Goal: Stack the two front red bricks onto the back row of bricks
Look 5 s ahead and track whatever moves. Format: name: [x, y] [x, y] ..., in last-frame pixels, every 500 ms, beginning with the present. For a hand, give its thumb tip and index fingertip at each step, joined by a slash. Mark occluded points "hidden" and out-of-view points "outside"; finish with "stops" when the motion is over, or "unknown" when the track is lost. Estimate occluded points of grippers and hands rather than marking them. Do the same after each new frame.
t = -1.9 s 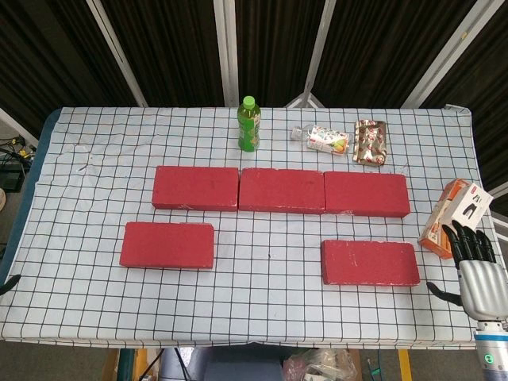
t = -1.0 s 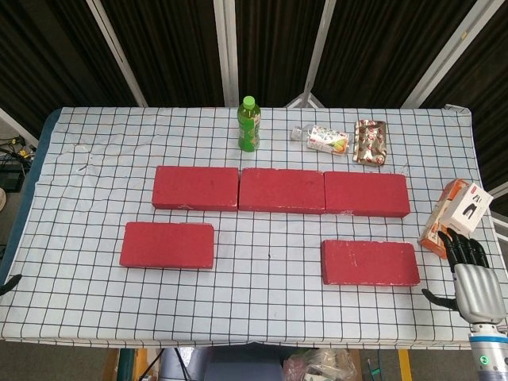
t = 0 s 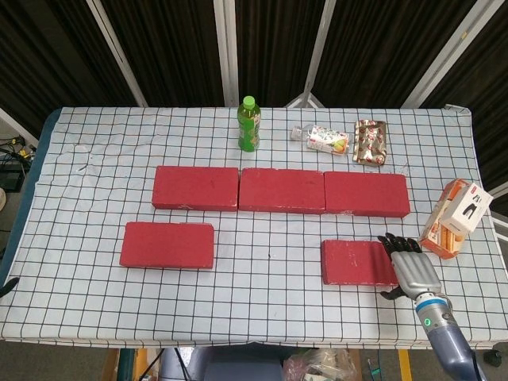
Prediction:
red brick: [370, 263] [370, 263] [370, 263] [370, 263] [369, 263] [367, 246] [352, 212] [321, 188] [306, 182] [308, 183] [311, 185]
left hand: [18, 279]/[0, 229] [19, 277]/[0, 228] [20, 276]/[0, 227] [18, 276]/[0, 226] [18, 275]/[0, 226] [19, 275]/[0, 226] [23, 274]/[0, 223] [18, 271]/[0, 221] stops
right hand: [381, 293]/[378, 237] [371, 291]/[367, 237] [364, 289]/[359, 236] [361, 288]/[356, 236] [359, 286]/[356, 238] [357, 270]/[354, 220] [341, 236]/[335, 187] [310, 208]/[308, 161] [295, 201]/[293, 156] [297, 202]/[295, 156] [301, 204]/[299, 159]

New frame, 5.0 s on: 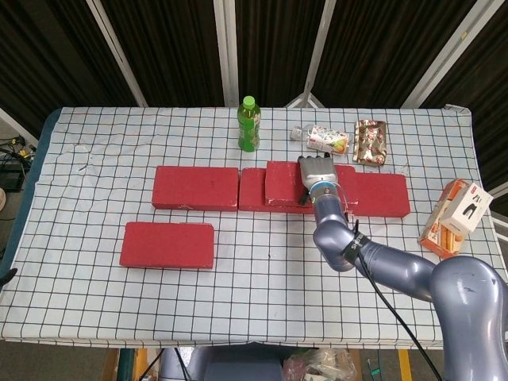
left hand: [17, 269]/[0, 218] [16, 269]/[0, 218] [15, 269]/[0, 218] [15, 269]/[0, 218] [15, 270]/[0, 218] [15, 270]/[0, 218] [14, 270]/[0, 218] [14, 270]/[0, 218] [27, 274]/[6, 218] [65, 276]/[56, 217] [99, 278]/[105, 219]
right hand: [301, 204]/[299, 159] [302, 206]/[301, 160] [301, 205]/[300, 160] [301, 205]/[300, 160] [301, 205]/[301, 160] [303, 207]/[300, 159] [303, 206]/[299, 157] [304, 205]/[300, 155] [330, 200]/[328, 143] [369, 220]/[373, 160] [400, 252]/[410, 190]

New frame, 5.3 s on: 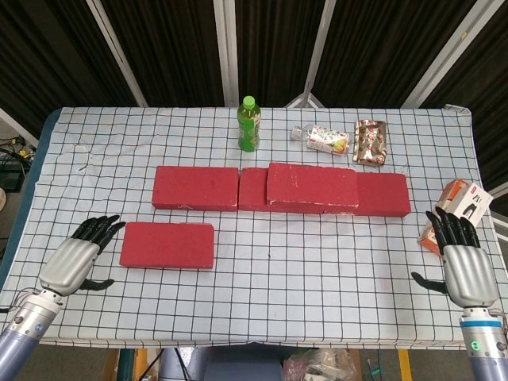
red brick: [167, 245] [167, 245] [167, 245] [167, 245] [167, 245] [169, 243] [171, 232] [174, 196] [180, 174] [192, 173] [204, 175]
left hand: [113, 281]/[125, 223] [133, 277]/[143, 222] [146, 271]/[159, 219] [150, 268]/[163, 217] [154, 268]/[167, 218] [158, 266]/[170, 218] [159, 255]/[170, 207] [162, 219]/[174, 169] [169, 196]/[181, 148] [179, 195]/[192, 148] [191, 197]/[203, 150]
right hand: [412, 274]/[426, 212] [405, 293]/[417, 232] [400, 297]/[410, 237] [400, 298]/[409, 237] [402, 298]/[411, 237] [403, 297]/[413, 237] [405, 296]/[415, 236] [412, 293]/[425, 234] [418, 292]/[434, 233] stops

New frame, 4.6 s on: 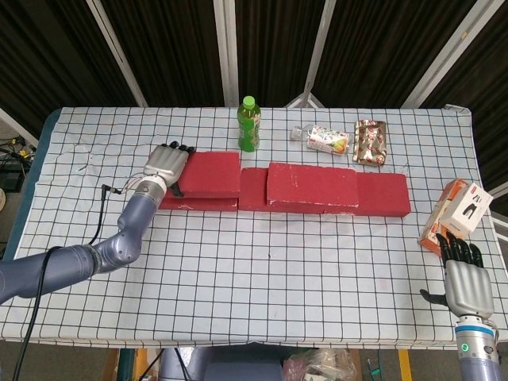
red brick: [195, 175] [206, 175] [208, 177] [212, 179] [216, 181] [217, 181] stops
left hand: [182, 196]/[194, 149] [193, 197]/[206, 151] [194, 198]/[208, 152] [199, 199]/[212, 155] [204, 200]/[216, 156] [206, 200]/[218, 156] stops

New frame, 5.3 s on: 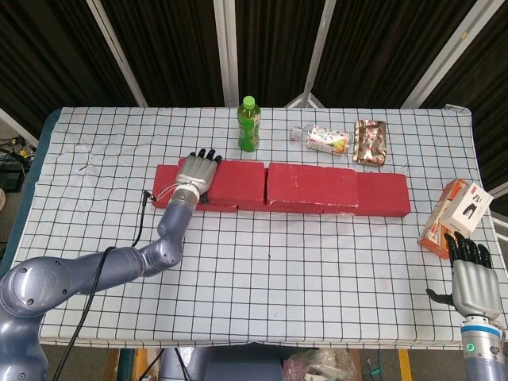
left hand: [206, 202]/[221, 157] [207, 202]/[220, 157] [209, 202]/[222, 156] [210, 202]/[223, 156] [211, 202]/[223, 156] [211, 203]/[223, 155] [210, 203]/[224, 155] [200, 196]/[214, 145] [174, 190]/[186, 136] [143, 196]/[151, 152] [153, 207]/[162, 165]

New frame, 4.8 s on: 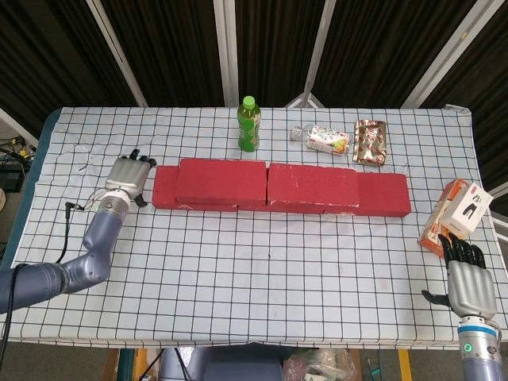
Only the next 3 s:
left hand: [147, 204]/[156, 163] [162, 210]/[172, 169] [167, 211]/[179, 169] [170, 211]/[180, 168] [173, 210]/[183, 168] [162, 209]/[172, 162] [127, 221]/[132, 170]
right hand: [422, 291]/[439, 234] [424, 291]/[441, 234] [424, 291]/[441, 234] [423, 291]/[441, 234] [425, 291]/[443, 235] [425, 291]/[442, 235] [412, 291]/[423, 233]

